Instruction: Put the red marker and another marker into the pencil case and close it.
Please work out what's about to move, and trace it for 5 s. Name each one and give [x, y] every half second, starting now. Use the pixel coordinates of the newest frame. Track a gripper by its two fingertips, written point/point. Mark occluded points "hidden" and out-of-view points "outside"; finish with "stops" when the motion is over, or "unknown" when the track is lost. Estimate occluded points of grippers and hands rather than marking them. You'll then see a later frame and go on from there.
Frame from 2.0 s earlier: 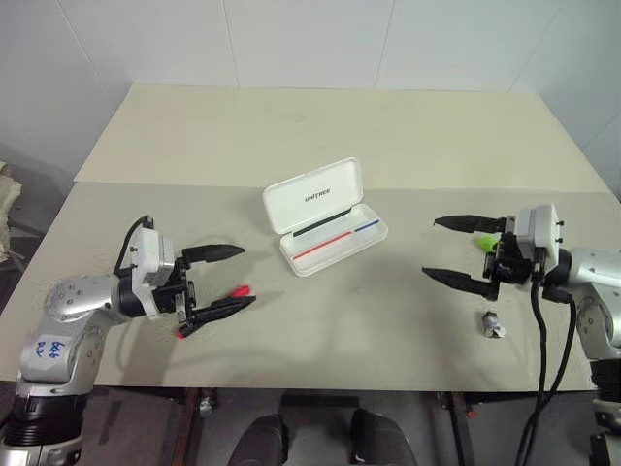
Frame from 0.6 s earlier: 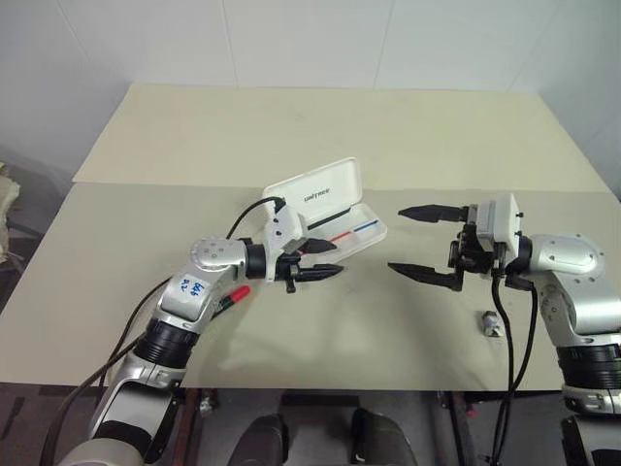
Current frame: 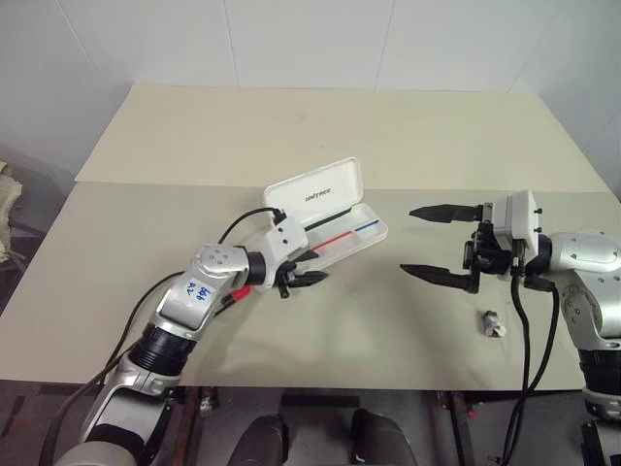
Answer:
white pencil case: [325, 217] [326, 216] [327, 214] [342, 228] [362, 246] [376, 264] [370, 264] [365, 263] stops
left gripper: [319, 255]/[328, 275] [312, 258]/[319, 278] [310, 270]/[313, 277] [312, 282]/[314, 289] [321, 296]/[323, 304] [329, 305]/[329, 320] [329, 292]/[333, 323] [324, 278]/[333, 318] [220, 267]/[241, 306] [198, 291]/[223, 325] [210, 287]/[228, 310]
right gripper: [408, 214]/[400, 265] [409, 208]/[398, 261] [410, 197]/[398, 252] [412, 196]/[400, 250] [444, 234]/[436, 283] [444, 236]/[433, 286] [426, 232]/[416, 284] [404, 230]/[398, 283] [378, 230]/[381, 282] [376, 229]/[380, 281] [377, 234]/[384, 288]

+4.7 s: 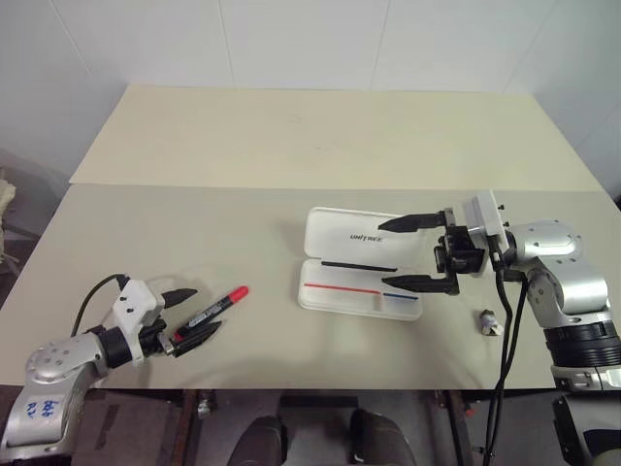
black marker with red cap: [213, 312] [219, 298] [243, 275] [300, 259] [349, 269] [354, 272] [359, 275] [355, 275] stops
green highlighter: hidden hidden hidden hidden [506, 258] [506, 258] [506, 258] [506, 258] [506, 258] [504, 262] [491, 250]
left gripper: [198, 290]/[222, 321] [217, 285]/[231, 302] [250, 267]/[256, 277] [305, 251]/[309, 265] [354, 260]/[356, 278] [365, 253]/[368, 285] [376, 246]/[379, 292] [339, 221]/[344, 271] [305, 208]/[310, 259] [300, 208]/[305, 260] [299, 211]/[303, 264]
right gripper: [377, 227]/[381, 280] [377, 238]/[385, 294] [387, 242]/[394, 299] [414, 238]/[412, 293] [435, 239]/[424, 294] [437, 234]/[421, 288] [439, 229]/[419, 282] [479, 230]/[455, 268] [506, 241]/[480, 266] [506, 255]/[487, 270] [493, 243]/[479, 255]

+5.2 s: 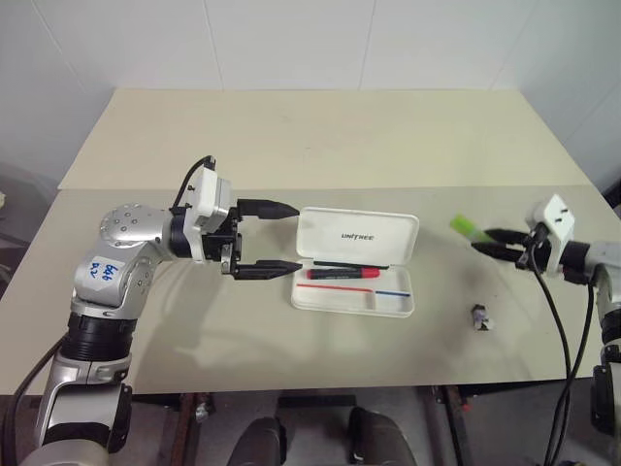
green highlighter: [482, 240] [428, 247] [357, 293] [340, 297] stops
left gripper: [300, 213]/[303, 266] [294, 230]/[298, 280] [280, 232]/[288, 278] [270, 247]/[277, 292] [267, 252]/[274, 297] [267, 251]/[275, 295] [278, 251]/[287, 297] [306, 259]/[313, 308] [313, 261]/[319, 309] stops
right gripper: [484, 231]/[471, 245] [428, 236]/[421, 257] [357, 282]/[354, 304] [336, 286]/[335, 307] [330, 287]/[330, 308] [324, 270]/[325, 310] [376, 270]/[377, 315] [501, 282]/[475, 312] [536, 317]/[498, 328] [511, 320]/[474, 325] [496, 318]/[477, 322]

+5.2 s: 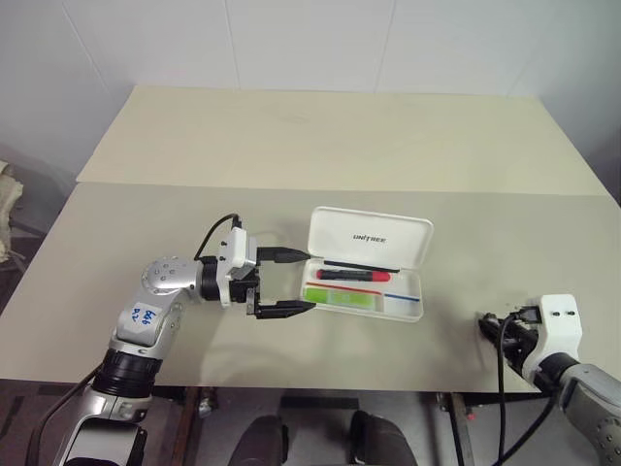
white pencil case: [364, 263] [364, 263] [364, 263] [364, 263] [364, 263] [364, 263] [364, 263] [364, 265] [364, 275] [364, 284] [369, 289]
small gray and white eraser: [492, 324] [464, 286] [414, 292] [401, 302] [396, 306] [396, 306] [396, 306] [396, 306] [397, 306] [399, 307] hidden
left gripper: [311, 256]/[316, 305] [312, 254]/[318, 303] [309, 257]/[314, 306] [312, 263]/[317, 311] [313, 259]/[317, 308] [291, 241]/[297, 278] [276, 239]/[277, 242] [275, 207]/[277, 210] [311, 230]/[313, 233] [348, 252]/[349, 256] [362, 274]/[363, 278]
right gripper: [490, 317]/[478, 320] [462, 280]/[453, 283] [411, 285]/[407, 298] [398, 294]/[394, 308] [385, 269]/[385, 312] [435, 256]/[429, 300] [458, 252]/[449, 296] [454, 246]/[442, 289] [446, 241]/[436, 285] [438, 236]/[429, 281] [438, 243]/[428, 290]

